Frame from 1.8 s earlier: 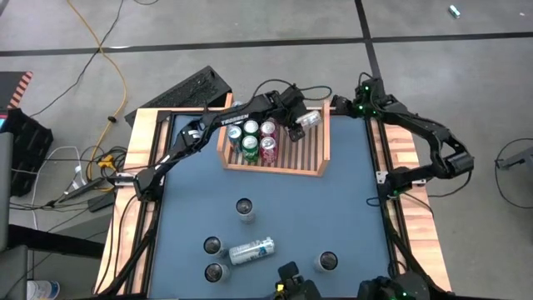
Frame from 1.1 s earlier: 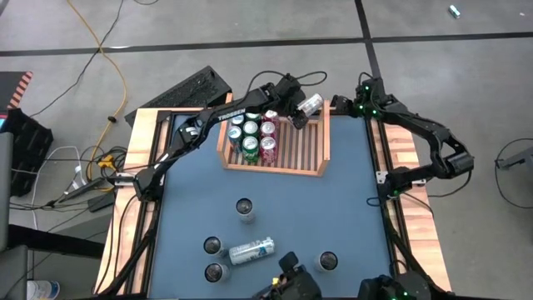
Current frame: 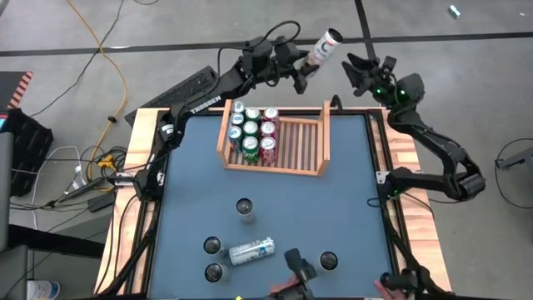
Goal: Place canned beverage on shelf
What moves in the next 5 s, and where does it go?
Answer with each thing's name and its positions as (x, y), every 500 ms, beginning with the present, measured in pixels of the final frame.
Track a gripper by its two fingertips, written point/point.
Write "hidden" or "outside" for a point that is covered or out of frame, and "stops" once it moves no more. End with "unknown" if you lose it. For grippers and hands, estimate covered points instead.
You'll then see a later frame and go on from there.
white slim can with black top: (321, 52) (330, 58) (332, 59) (334, 60) (333, 57) (331, 56) (326, 67) (320, 87) (313, 108) (303, 120) (296, 128)
robot's left gripper: (312, 52)/(318, 63) (321, 58)/(324, 70) (324, 61)/(327, 74) (325, 60)/(328, 73) (323, 55)/(327, 67) (325, 56)/(329, 69) (318, 67)/(322, 84) (295, 60)/(299, 79) (296, 76)/(296, 95) (297, 88)/(295, 108) (291, 100)/(287, 120)
robot's right gripper: (343, 61)/(348, 54) (342, 59)/(347, 47) (333, 61)/(338, 47) (319, 63)/(324, 50) (327, 55)/(333, 44) (328, 55)/(332, 46) (325, 59)/(330, 50) (319, 82)/(323, 72) (308, 111)/(310, 100) (296, 124)/(298, 113) (289, 132)/(291, 121)

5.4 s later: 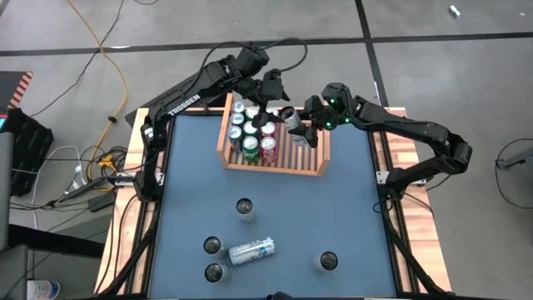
white slim can with black top: (295, 127) (293, 129) (293, 130) (293, 131) (291, 128) (289, 129) (289, 138) (288, 147) (286, 150) stops
robot's left gripper: (290, 100)/(286, 121) (291, 108)/(286, 127) (293, 111)/(286, 131) (294, 117)/(289, 131) (289, 111)/(285, 125) (292, 111)/(289, 125) (292, 132)/(287, 145) (292, 135)/(289, 149) (291, 137)/(289, 150) (289, 139)/(288, 152) (287, 140)/(285, 153)
robot's right gripper: (288, 130)/(290, 119) (287, 133)/(289, 122) (287, 134)/(289, 123) (288, 135)/(289, 124) (296, 134)/(300, 120) (312, 119)/(318, 104) stops

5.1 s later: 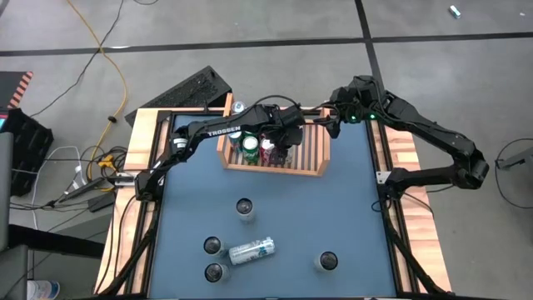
white slim can with black top: (285, 151) (286, 150) (286, 150) (286, 150) (286, 150) (286, 150) (287, 148) (288, 143) (289, 138) (288, 128) (289, 123)
robot's left gripper: (287, 140)/(285, 154) (288, 138)/(285, 154) (293, 126)/(290, 143) (286, 123)/(283, 141) (271, 95)/(272, 115) (259, 86)/(262, 107) (256, 89)/(258, 110) stops
robot's right gripper: (313, 119)/(320, 106) (313, 120)/(320, 107) (314, 121)/(321, 108) (305, 135)/(311, 121) (298, 143)/(301, 127) (285, 152)/(288, 132) (282, 155)/(284, 137) (283, 150)/(285, 138) (285, 137)/(288, 126) (284, 128)/(288, 117) (284, 122)/(288, 111)

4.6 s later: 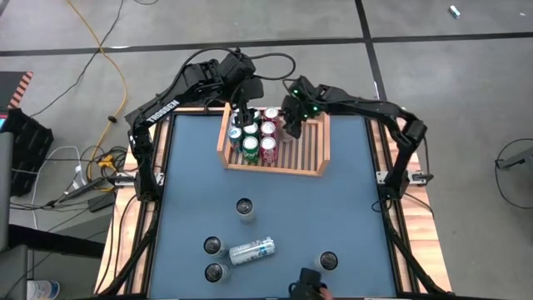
robot's left gripper: (255, 89)/(258, 109) (255, 89)/(258, 109) (255, 89)/(258, 109) (255, 89)/(258, 109) (255, 89)/(258, 110) (255, 89)/(258, 110) (254, 91)/(256, 111) (242, 120)/(242, 139) (238, 148)/(248, 164) (245, 182)/(256, 200) (250, 199)/(258, 220)
robot's right gripper: (283, 127)/(286, 117) (284, 121)/(287, 110) (281, 121)/(284, 110) (280, 123)/(283, 111) (282, 121)/(285, 108) (282, 121)/(285, 107) (281, 119)/(285, 103) (294, 90)/(296, 70) (321, 57)/(331, 38) (323, 60)/(333, 42) (316, 65)/(325, 46)

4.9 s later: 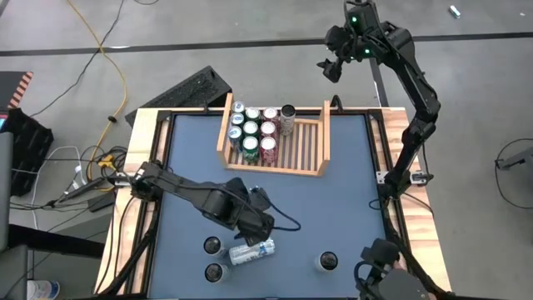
white slim can with black top: hidden hidden hidden (245, 210) hidden hidden hidden hidden hidden (276, 154) (289, 130)
robot's left gripper: (251, 202)/(260, 222) (246, 192)/(255, 212) (244, 186)/(253, 205) (243, 186)/(253, 202) (243, 191)/(250, 209) (249, 199)/(256, 218) (246, 198)/(253, 216) (247, 199)/(253, 214) (254, 182)/(257, 196) (279, 148)/(278, 162) (284, 112)/(286, 126)

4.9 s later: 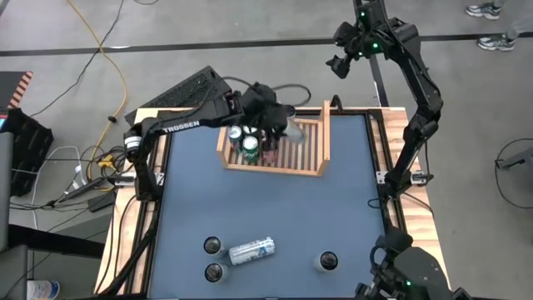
robot's left gripper: (287, 118)/(288, 133) (286, 114)/(286, 128) (287, 123)/(286, 137) (290, 121)/(288, 135) (288, 123)/(286, 136) (287, 125)/(285, 138) (287, 122)/(284, 138) (289, 119)/(285, 135) (281, 111)/(278, 129) (243, 154)/(245, 173) (232, 191)/(237, 214)
robot's right gripper: (326, 63)/(335, 46) (325, 63)/(335, 46) (325, 62)/(335, 46) (325, 62)/(335, 46) (325, 62)/(335, 46) (325, 63)/(335, 46) (325, 63)/(335, 46) (325, 63)/(335, 46) (326, 64)/(336, 47) (324, 64)/(333, 47) (306, 92)/(310, 76)

